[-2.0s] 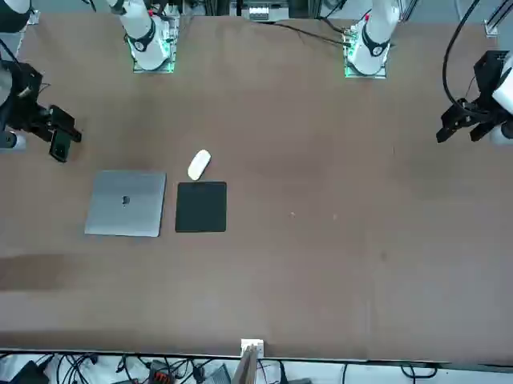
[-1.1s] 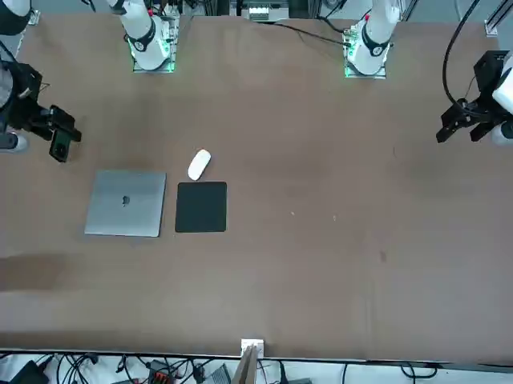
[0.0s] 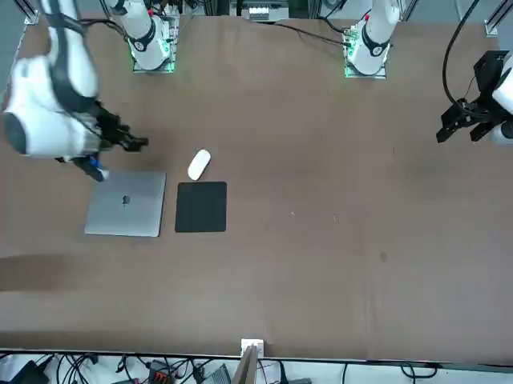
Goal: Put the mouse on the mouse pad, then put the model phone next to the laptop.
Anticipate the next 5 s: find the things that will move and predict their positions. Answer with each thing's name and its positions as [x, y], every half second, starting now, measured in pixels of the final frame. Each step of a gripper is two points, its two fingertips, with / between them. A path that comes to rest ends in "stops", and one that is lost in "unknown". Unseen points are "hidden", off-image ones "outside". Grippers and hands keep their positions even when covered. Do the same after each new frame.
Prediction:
white computer mouse: [199, 165] [199, 165] [199, 165] [199, 165] [199, 165] [199, 165] [199, 165] [198, 167] [197, 168] [193, 189] [193, 202]
left gripper: [148, 142]/[140, 150] [184, 157]/[179, 161] [201, 166]/[196, 167] [204, 171]/[196, 167] [204, 172]/[194, 165] [206, 172]/[194, 165] [207, 172]/[195, 164] [206, 174]/[193, 166] [205, 175]/[192, 167] [201, 192]/[189, 189] [201, 202]/[189, 201]

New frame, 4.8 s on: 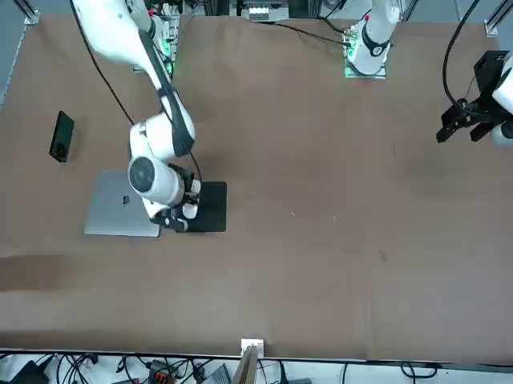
white computer mouse: [192, 199] [195, 204] [197, 206] stops
left gripper: [199, 200]/[187, 199] [203, 204]/[191, 203] [205, 205]/[192, 204] [206, 206]/[192, 205] [208, 207]/[189, 205] [170, 197]/[159, 199] [107, 178]/[100, 184] [67, 155]/[61, 157] [64, 137]/[56, 137] [66, 131]/[57, 130] [66, 132]/[58, 131]

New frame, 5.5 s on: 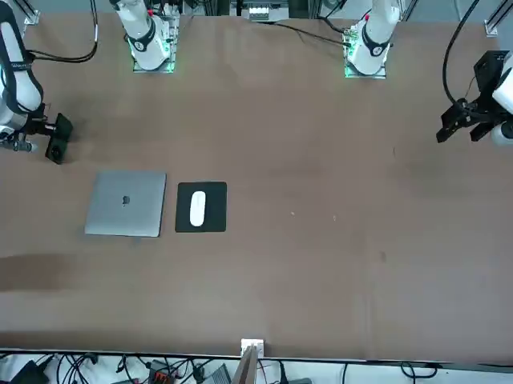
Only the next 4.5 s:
dark green model phone: [59, 138] [59, 158] [65, 177] [71, 194] [73, 195] [74, 196] stops
left gripper: [63, 133]/[57, 132] [66, 152]/[59, 151] [73, 173]/[65, 172] [79, 190]/[71, 190] [81, 191]/[73, 191] [80, 192]/[72, 192] [59, 190]/[52, 190] [34, 172]/[31, 174] [50, 155]/[47, 158] [100, 158]/[98, 162]

